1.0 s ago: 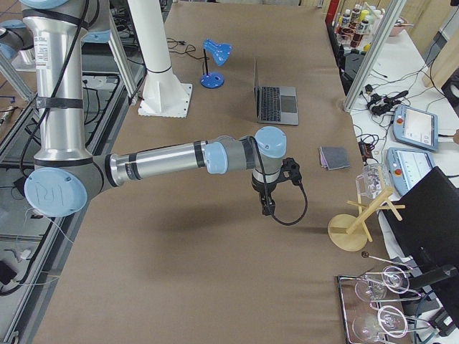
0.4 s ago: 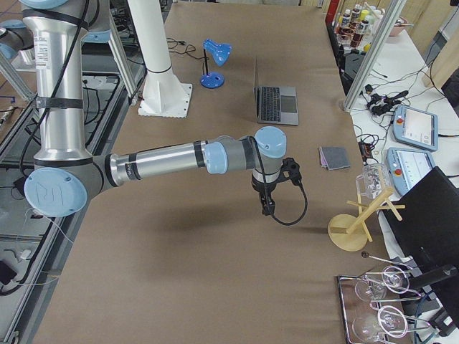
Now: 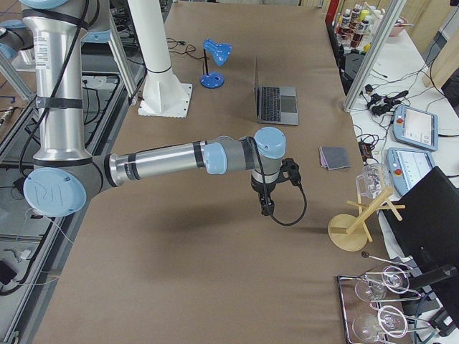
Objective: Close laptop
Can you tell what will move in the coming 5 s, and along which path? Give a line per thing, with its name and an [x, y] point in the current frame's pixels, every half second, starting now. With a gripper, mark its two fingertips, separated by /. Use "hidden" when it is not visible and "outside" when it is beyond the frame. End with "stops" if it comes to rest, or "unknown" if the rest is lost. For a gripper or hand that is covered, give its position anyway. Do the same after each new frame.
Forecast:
right gripper: [265, 215]/[268, 215] [264, 213]/[268, 213] [264, 208]/[268, 208] [259, 176]/[262, 176] [253, 136]/[256, 136] [245, 114]/[248, 114] [240, 98]/[243, 98] [243, 92]/[245, 92] [246, 87]/[249, 87] [258, 88]/[261, 88] [272, 89]/[275, 89]
left gripper: outside outside outside outside [253, 15]/[255, 15] [245, 33]/[247, 33] [240, 47]/[243, 47] [243, 53]/[245, 53] [246, 58]/[249, 58] [257, 59]/[259, 59] [269, 61]/[271, 61]

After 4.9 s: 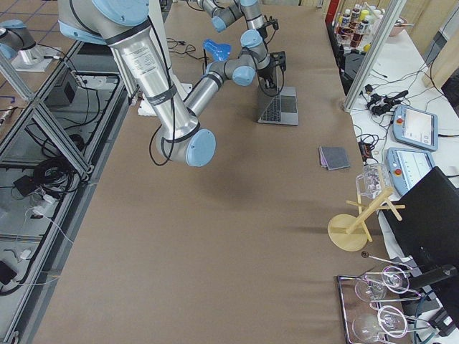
right gripper: [269, 88]/[272, 88] [285, 97]/[287, 97] [291, 108]/[294, 108] [298, 114]/[300, 114] [304, 120]/[307, 120] [303, 142]/[306, 142] [292, 181]/[295, 181] [282, 220]/[285, 220] [275, 246]/[278, 246] [273, 251]/[277, 251] [272, 249]/[276, 249]
left gripper: [266, 59]/[268, 59] [281, 71]/[283, 71] [288, 83]/[290, 83] [286, 69]/[289, 69] [285, 55]/[287, 55] [285, 47]/[287, 47] outside outside outside outside outside

